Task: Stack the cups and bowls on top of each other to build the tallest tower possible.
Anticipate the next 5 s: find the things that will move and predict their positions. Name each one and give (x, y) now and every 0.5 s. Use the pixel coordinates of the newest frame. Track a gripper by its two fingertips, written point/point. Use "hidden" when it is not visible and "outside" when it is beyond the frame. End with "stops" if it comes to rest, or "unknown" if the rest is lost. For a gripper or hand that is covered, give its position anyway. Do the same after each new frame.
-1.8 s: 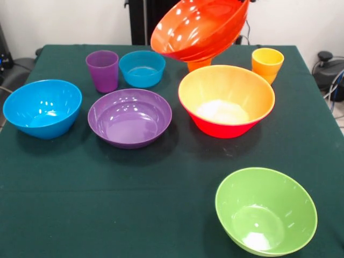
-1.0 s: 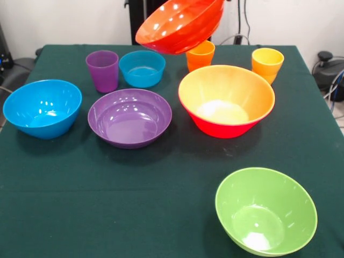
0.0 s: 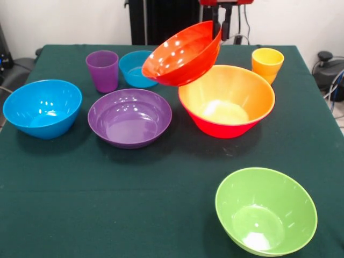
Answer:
shallow orange bowl: (182, 54) (188, 47) (207, 32) (215, 42) (207, 64) (203, 70) (201, 73) (207, 73) stops
red bowl with yellow interior: (226, 101) (226, 101) (226, 101) (226, 101) (226, 101) (222, 96) (219, 95) (223, 96) stops
gripper: (224, 41)/(224, 41) (231, 30)/(231, 30) (256, 17)/(256, 17) (253, 34)/(253, 34) (245, 56)/(245, 56) (239, 61)/(239, 61) (236, 62)/(236, 62) (246, 64)/(227, 63) (247, 66)/(228, 66) stops

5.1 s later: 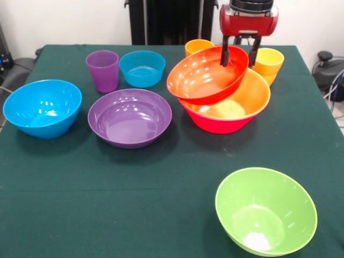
shallow orange bowl: (208, 75) (220, 93) (223, 99) stops
gripper: (249, 66)/(230, 66) (262, 67)/(242, 66) (270, 68)/(249, 67) (269, 70)/(248, 70) (259, 84)/(238, 82) (249, 90)/(226, 87) (250, 91)/(224, 87) (252, 93)/(226, 89) (251, 109)/(224, 106) (250, 127)/(223, 124) (250, 140)/(223, 137)

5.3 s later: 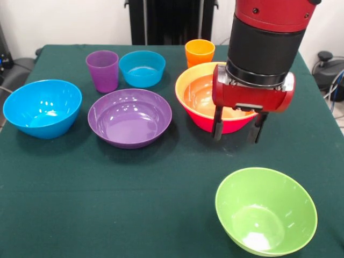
gripper: (249, 144)/(223, 140) (239, 152)/(212, 148) (229, 155)/(202, 151) (227, 151)/(200, 147) (228, 143)/(200, 138) (230, 144)/(200, 139) (230, 157)/(201, 153) (230, 164)/(202, 160) (230, 166)/(202, 162) (228, 176)/(199, 171) (226, 188)/(196, 183)

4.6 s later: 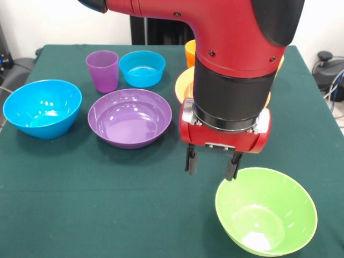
gripper: (227, 180)/(198, 175) (225, 192)/(195, 187) (224, 200)/(195, 195) (223, 209)/(195, 205) (222, 206)/(196, 202) (226, 201)/(201, 197) (246, 198)/(221, 195) (248, 202)/(223, 199) (244, 207)/(218, 203) (245, 208)/(219, 205) (246, 205)/(220, 202)

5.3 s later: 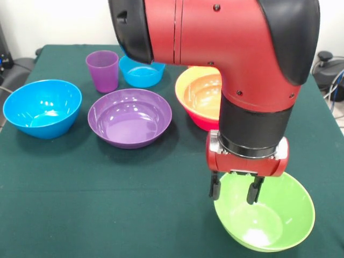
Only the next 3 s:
gripper: (249, 203)/(222, 200) (241, 203)/(213, 199) (218, 205)/(190, 200) (221, 205)/(193, 200) (223, 205)/(195, 201) (223, 210)/(197, 206) (226, 216)/(201, 212)

